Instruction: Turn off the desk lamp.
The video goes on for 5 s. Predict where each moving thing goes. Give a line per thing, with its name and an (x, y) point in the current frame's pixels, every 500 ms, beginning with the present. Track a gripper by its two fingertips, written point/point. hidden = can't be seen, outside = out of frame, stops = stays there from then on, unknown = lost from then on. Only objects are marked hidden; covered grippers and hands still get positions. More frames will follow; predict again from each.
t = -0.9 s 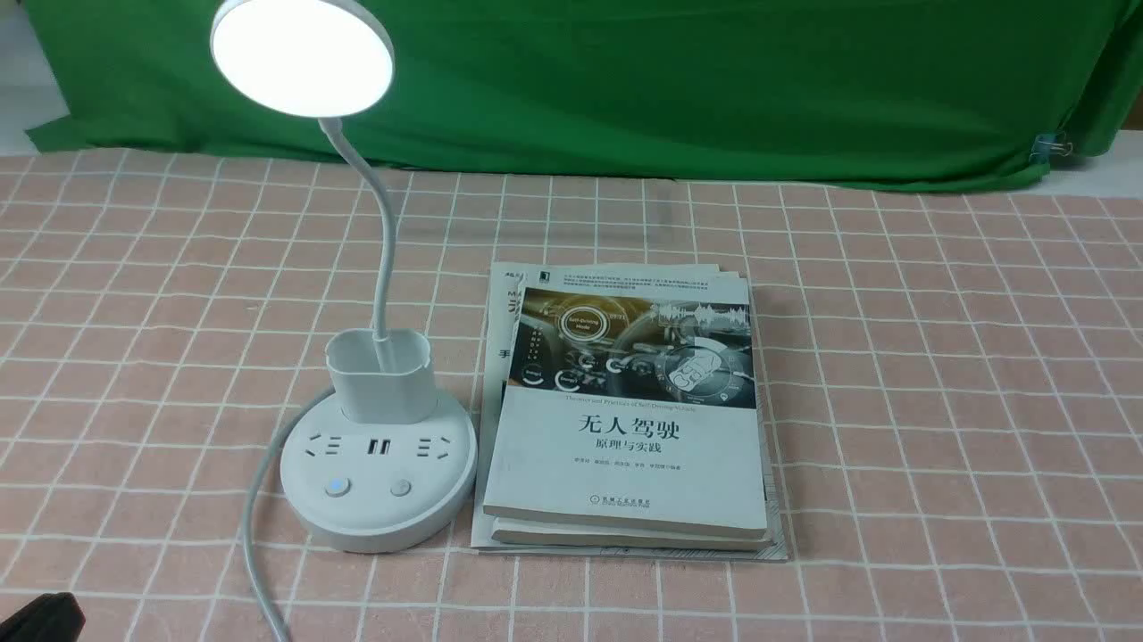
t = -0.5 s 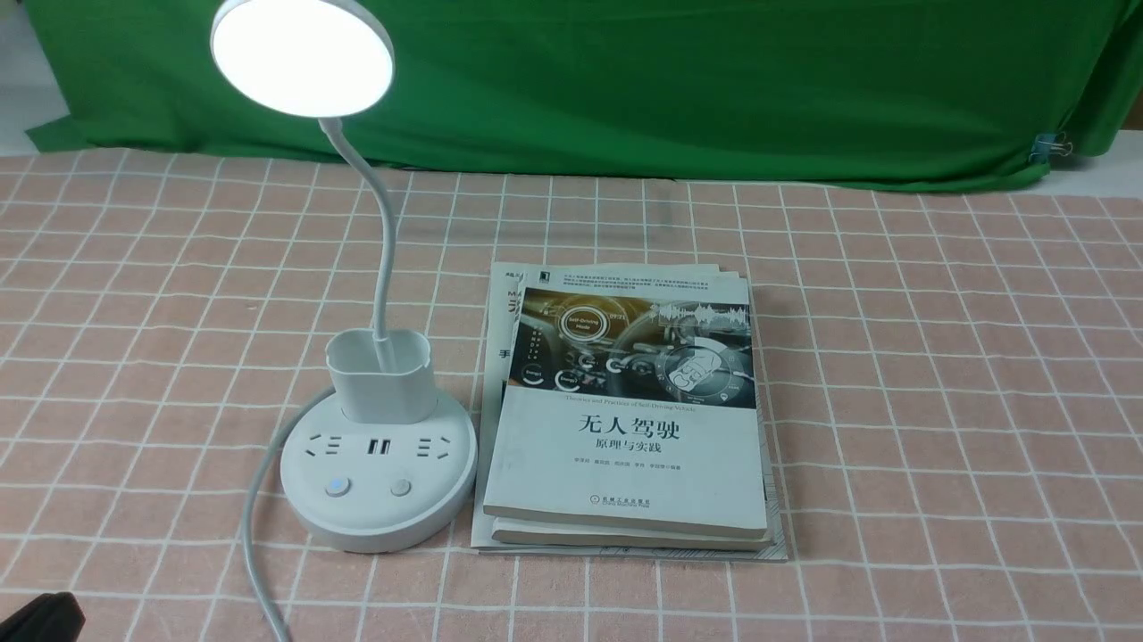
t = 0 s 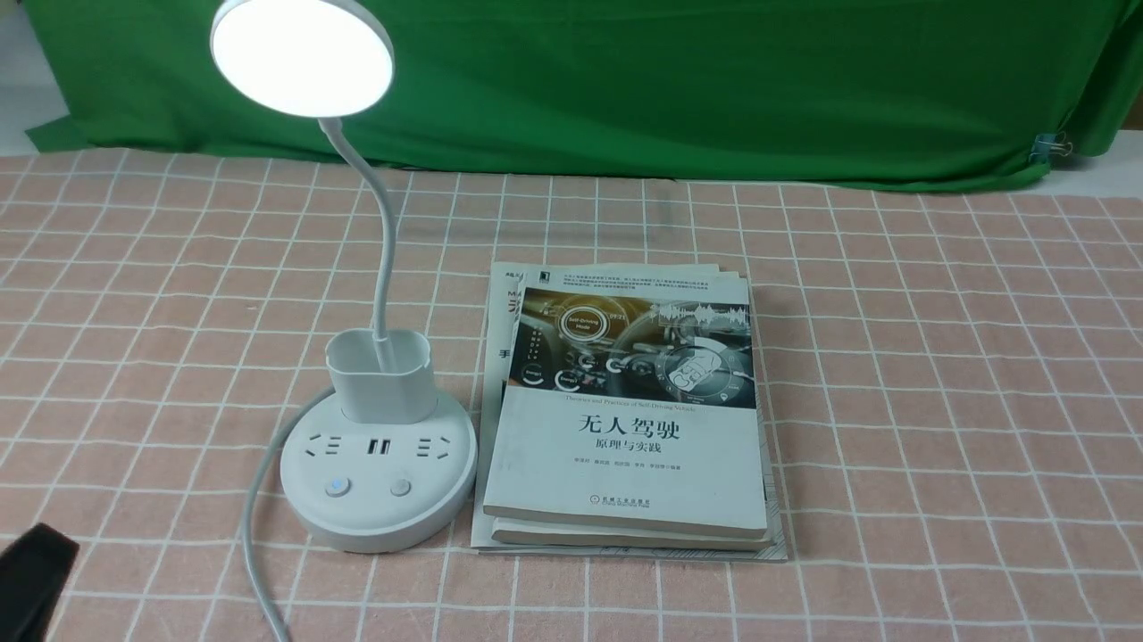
robot's left gripper: (42, 555)/(42, 555) outside (200, 506)/(200, 506) (355, 587)/(355, 587) (415, 483)/(415, 483) (409, 490)/(409, 490) (402, 453)/(402, 453) (406, 493)/(406, 493) (378, 479)/(378, 479) (268, 503)/(268, 503) (226, 558)/(226, 558)

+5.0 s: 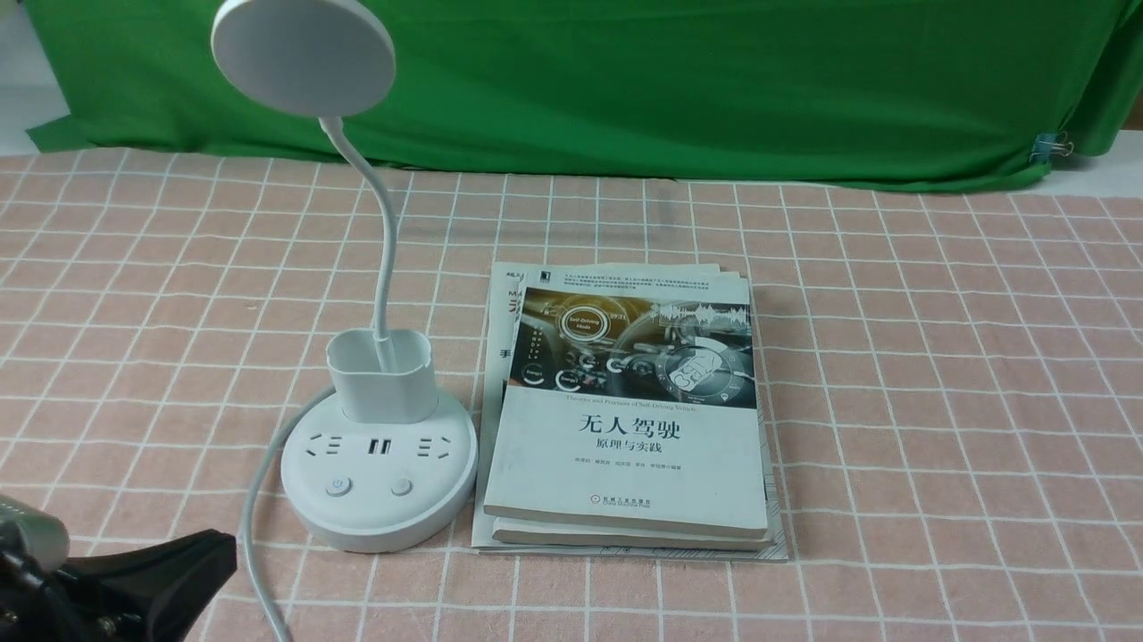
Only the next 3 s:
robot's left gripper: (226, 558)/(226, 558) (53, 507)/(53, 507) (5, 591)/(5, 591) (23, 621)/(23, 621) stops

